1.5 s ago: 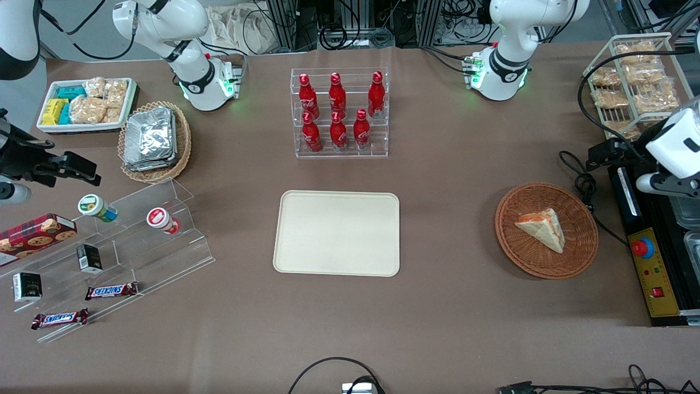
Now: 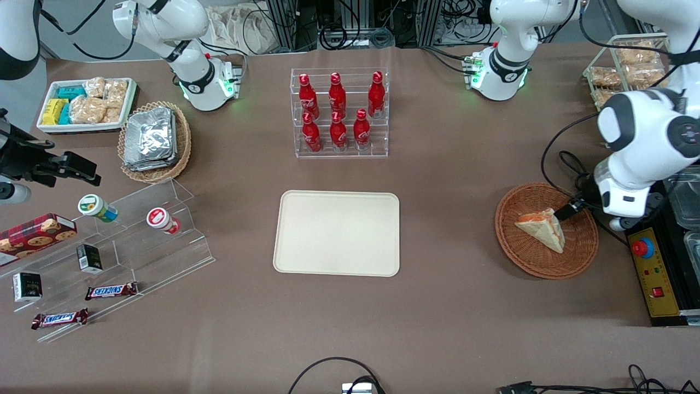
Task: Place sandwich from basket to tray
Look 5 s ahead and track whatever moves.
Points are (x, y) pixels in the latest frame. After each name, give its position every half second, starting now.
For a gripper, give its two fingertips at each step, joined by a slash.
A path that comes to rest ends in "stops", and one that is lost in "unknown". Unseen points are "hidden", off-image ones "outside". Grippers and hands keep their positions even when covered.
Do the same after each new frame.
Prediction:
triangular sandwich: (542, 229) (542, 229) (542, 229) (542, 231) (524, 228) (458, 234) (391, 242) (374, 244) stops
right gripper: (559, 212)/(565, 218) (544, 217)/(552, 224) (542, 223)/(550, 230) (541, 227)/(548, 234) (523, 223)/(530, 231) (452, 233)/(466, 233) (383, 244)/(400, 243) (377, 242)/(399, 242) (393, 236)/(419, 235) (427, 225)/(453, 227) (475, 211)/(498, 218)

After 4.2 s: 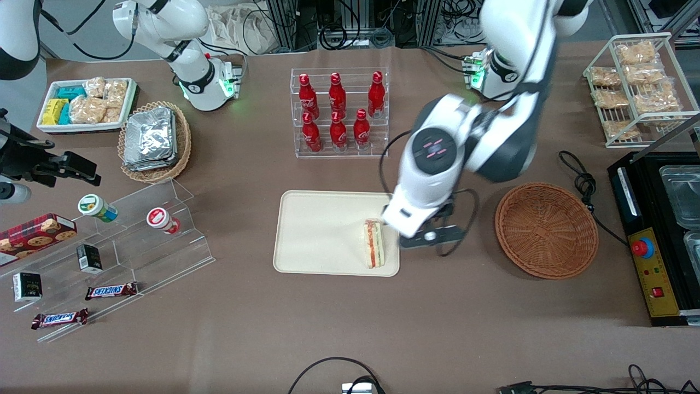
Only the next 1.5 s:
right gripper: (400, 233)/(429, 232) (449, 218)/(474, 223) (497, 204)/(519, 213) (546, 189)/(564, 204)

